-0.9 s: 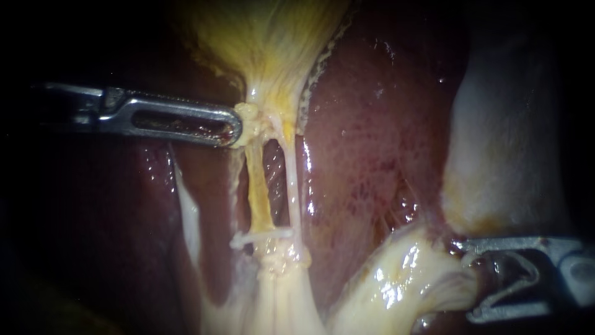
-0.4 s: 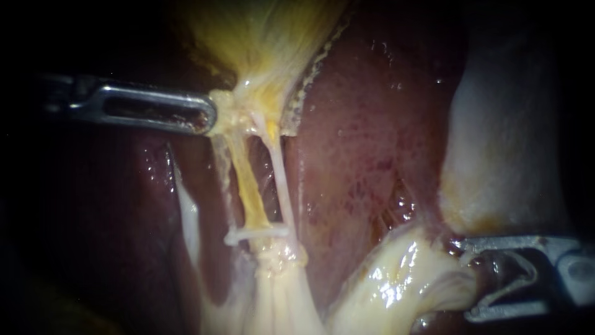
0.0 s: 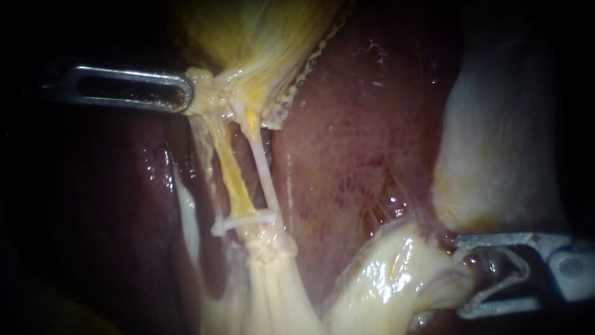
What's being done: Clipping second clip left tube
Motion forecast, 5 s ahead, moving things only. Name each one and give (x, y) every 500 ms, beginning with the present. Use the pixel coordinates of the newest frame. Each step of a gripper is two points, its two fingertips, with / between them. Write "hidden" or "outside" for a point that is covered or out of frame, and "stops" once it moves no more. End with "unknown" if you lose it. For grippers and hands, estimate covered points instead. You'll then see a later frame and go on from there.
white surgical clip: (496, 276) (432, 248) (368, 234) (328, 223) (301, 216) (289, 212) (281, 206) (264, 203) (248, 209) (237, 219) (228, 226)
white surgical clip: (244, 222) (244, 222) (245, 222) (246, 223) (247, 223) (248, 223) (250, 223) (248, 227) (245, 234) (240, 240) (236, 245)
left gripper: (192, 95)/(192, 88) (195, 97)/(194, 90) (197, 98)/(196, 91) (198, 98)/(197, 92) (200, 99)/(199, 93) (201, 100)/(200, 93) (201, 100)/(200, 94) stops
right gripper: (453, 240)/(458, 312) (397, 213)/(390, 285) (337, 203)/(328, 271) (299, 194)/(286, 259) (274, 189)/(258, 253) (264, 186)/(245, 248) (258, 181)/(238, 242) (243, 183)/(225, 237) (224, 195)/(211, 238) (206, 211)/(201, 239) (192, 223)/(192, 241)

